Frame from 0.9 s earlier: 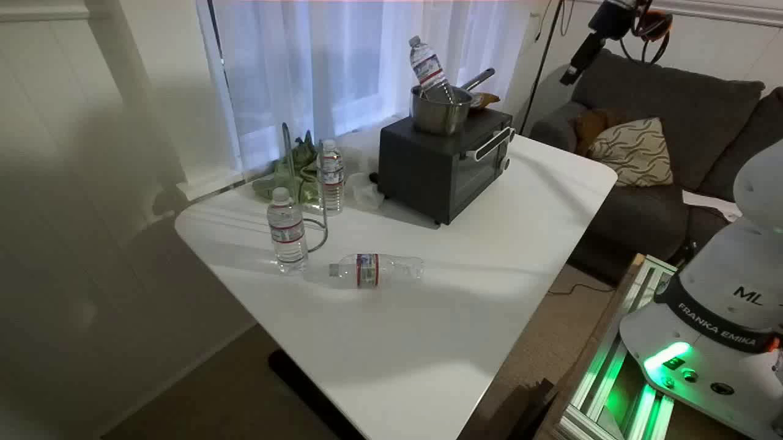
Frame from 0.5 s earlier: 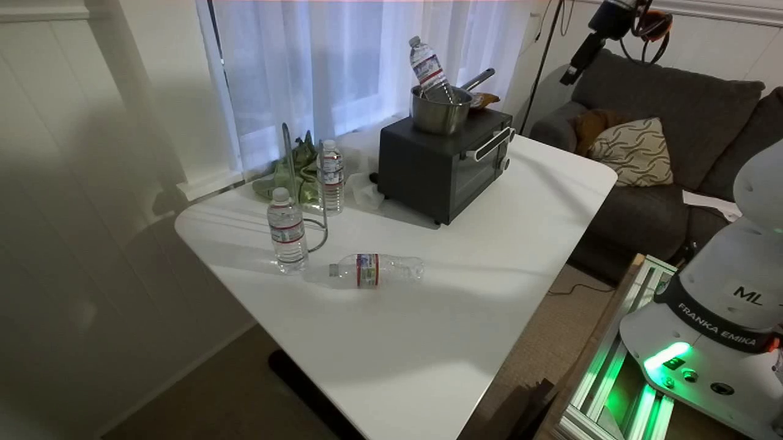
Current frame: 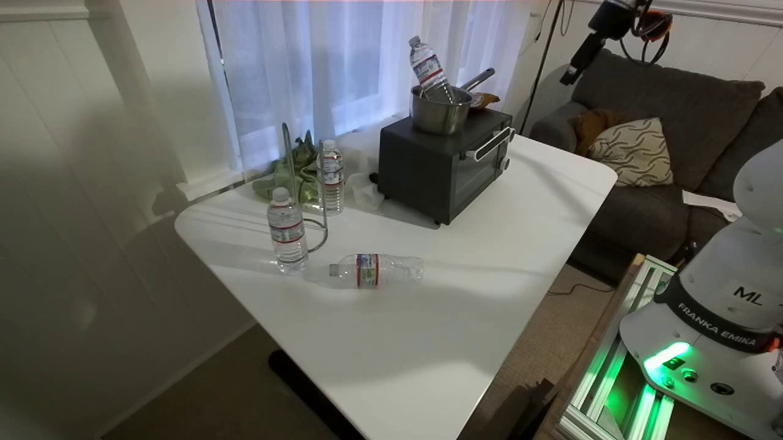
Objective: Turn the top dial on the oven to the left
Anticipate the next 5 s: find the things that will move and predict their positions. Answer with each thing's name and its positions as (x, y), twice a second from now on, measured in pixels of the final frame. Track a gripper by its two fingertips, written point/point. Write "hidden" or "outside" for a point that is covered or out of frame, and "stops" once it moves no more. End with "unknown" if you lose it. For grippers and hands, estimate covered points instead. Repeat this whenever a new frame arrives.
gripper: (570, 84)/(564, 85) (569, 84)/(564, 85) (556, 101)/(549, 100) (545, 110)/(535, 108) (536, 124)/(526, 120) (532, 131)/(522, 126) (529, 137)/(518, 131) (527, 138)/(516, 131) (523, 140)/(513, 132) (521, 143)/(511, 135) (518, 146)/(509, 138)

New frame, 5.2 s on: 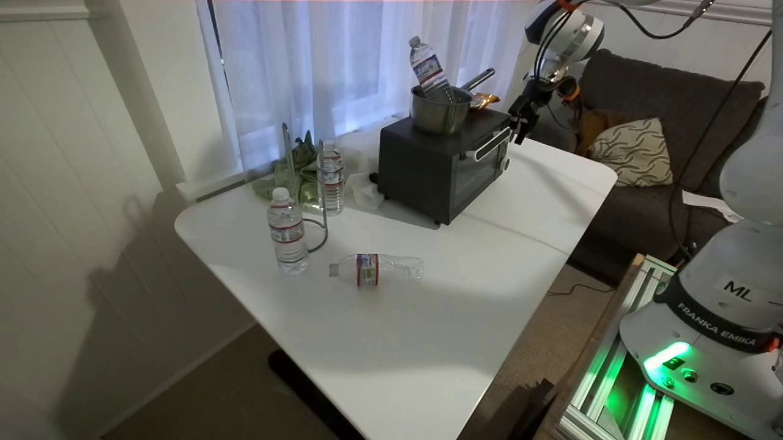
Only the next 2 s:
gripper: (519, 145)/(509, 137) (527, 130)/(518, 122) (548, 117)/(537, 112) (559, 113)/(547, 113) (564, 110)/(554, 112)

